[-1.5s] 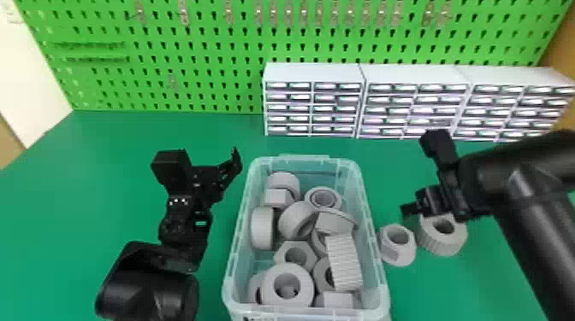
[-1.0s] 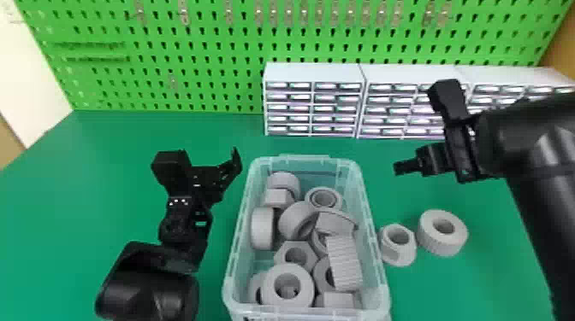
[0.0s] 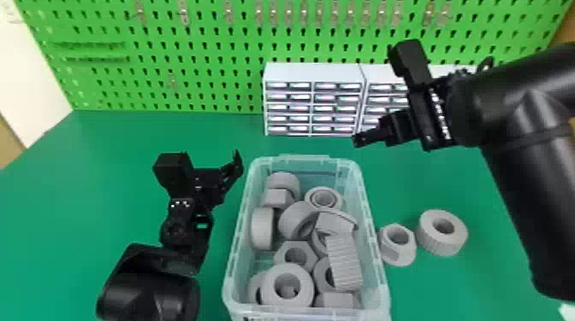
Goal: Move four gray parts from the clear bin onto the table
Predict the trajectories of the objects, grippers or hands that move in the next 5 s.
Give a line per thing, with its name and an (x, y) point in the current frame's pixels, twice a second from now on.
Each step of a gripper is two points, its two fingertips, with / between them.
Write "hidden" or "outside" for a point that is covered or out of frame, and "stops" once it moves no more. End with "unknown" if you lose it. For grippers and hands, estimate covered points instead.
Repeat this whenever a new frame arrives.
robot's left gripper: (192, 153)/(238, 151) (193, 153)/(239, 152) (193, 153)/(239, 152) (190, 155)/(236, 154) (186, 155)/(232, 154) (182, 156)/(229, 154) (178, 154)/(225, 152) (177, 154)/(223, 152) (176, 150)/(223, 148) (175, 143)/(222, 142) (171, 136)/(219, 136)
robot's right gripper: (354, 140)/(394, 126) (327, 145)/(364, 128) (299, 161)/(333, 140) (281, 191)/(312, 167) (273, 221)/(303, 196) (271, 241)/(299, 215) (273, 256)/(300, 229) (278, 267)/(304, 239) (287, 275)/(312, 247) (291, 280)/(316, 252) (292, 272)/(316, 242)

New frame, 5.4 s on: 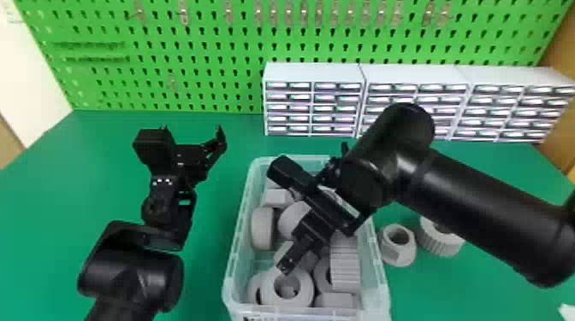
smooth gray ring: (287, 286) (287, 286) (288, 285) (288, 283) (290, 274) (292, 257) (296, 232) (300, 209) (311, 193) (327, 174) (349, 166)
robot's left gripper: (172, 127)/(220, 127) (169, 111)/(219, 112) (164, 103)/(214, 104) (162, 102)/(213, 103) (162, 105)/(213, 106) (165, 109)/(215, 110) (177, 118)/(226, 119) (189, 127)/(237, 128) (191, 132)/(238, 133) (194, 136)/(241, 137) (195, 137)/(243, 138)
robot's right gripper: (280, 269)/(304, 238) (279, 279)/(302, 246) (282, 284)/(305, 253) (288, 275)/(297, 264) (292, 266)/(297, 259) (294, 251)/(299, 244) (301, 224)/(306, 218) (303, 201)/(308, 196) (314, 186)/(320, 182) (332, 168)/(339, 165) (354, 150)/(362, 148)

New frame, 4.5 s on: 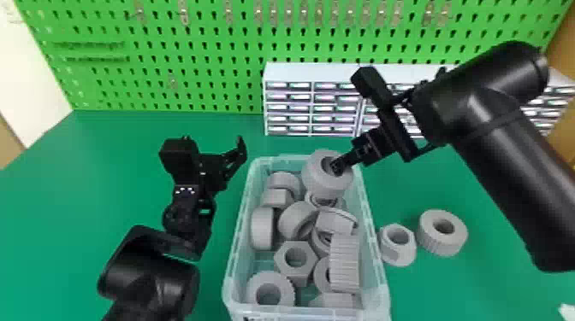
smooth gray ring: (327, 174) (349, 166) (371, 159) (392, 157) (397, 160) (398, 162) (399, 167) (395, 176) (397, 185) (399, 198) (403, 206)
robot's left gripper: (194, 136)/(241, 137) (195, 137)/(243, 138) (196, 141)/(243, 142) (196, 143)/(243, 143) (197, 146)/(244, 145) (196, 148)/(242, 147) (196, 150)/(243, 149) stops
robot's right gripper: (332, 168)/(339, 165) (354, 150)/(362, 148) (377, 149)/(384, 148) (401, 153)/(409, 153) (407, 158)/(415, 158) (406, 160)/(414, 160) (408, 164)/(416, 165) (404, 173)/(413, 173) (406, 183)/(414, 183) (408, 197)/(417, 198) (414, 205)/(422, 205)

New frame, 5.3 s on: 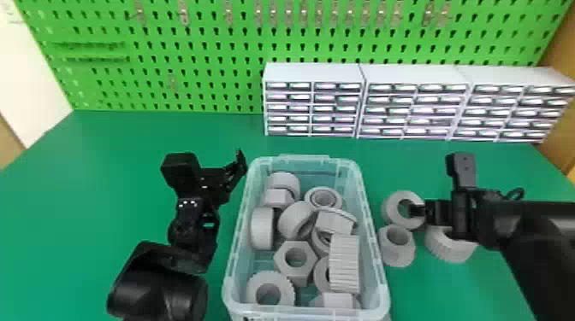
robot's left gripper: (194, 153)/(240, 150) (194, 154)/(240, 151) (195, 153)/(241, 150) (192, 149)/(238, 147) (189, 149)/(235, 147) (190, 148)/(236, 146) (192, 147)/(238, 145) (193, 145)/(239, 143) (189, 144)/(235, 142) (189, 143)/(235, 141) (184, 133)/(232, 130)
robot's right gripper: (411, 208)/(421, 208) (402, 199)/(428, 198) (400, 172)/(428, 169) (388, 128)/(417, 121) (366, 120)/(394, 112) (340, 134)/(367, 126) (313, 151)/(338, 141) (298, 166)/(320, 156) (296, 182)/(318, 171) (292, 192)/(313, 181) (281, 177)/(302, 165)

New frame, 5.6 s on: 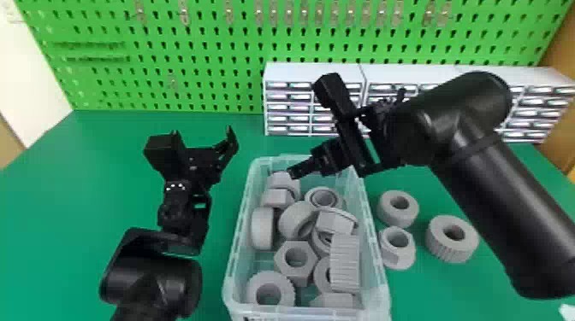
gray flange nut: (335, 222) (335, 222) (335, 222) (335, 222) (335, 222) (335, 222) (335, 222) (335, 222) (336, 222) (333, 211) (329, 192)
robot's right gripper: (290, 171)/(311, 161) (313, 171)/(335, 162) (316, 179)/(338, 171) (312, 186)/(333, 177) (303, 206)/(324, 196) (308, 218)/(329, 207) (317, 216)/(338, 206) (324, 219)/(341, 210) (330, 214)/(336, 211) (327, 200)/(332, 197) (321, 180)/(327, 178)

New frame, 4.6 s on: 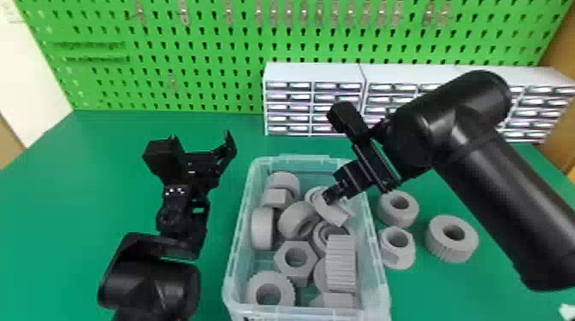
gray flange nut: (332, 208) (329, 188) (343, 166) (373, 154) (393, 152) (411, 153) (434, 166) (460, 184) (486, 197) (513, 218) (528, 247)
robot's right gripper: (326, 198)/(331, 195) (322, 176)/(327, 174) (337, 155)/(343, 153) (368, 142)/(375, 140) (406, 132)/(413, 131) (412, 134)/(419, 133) (429, 156)/(437, 154) (457, 172)/(465, 171) (481, 184)/(489, 183) (506, 203)/(515, 202) (523, 235)/(532, 235)

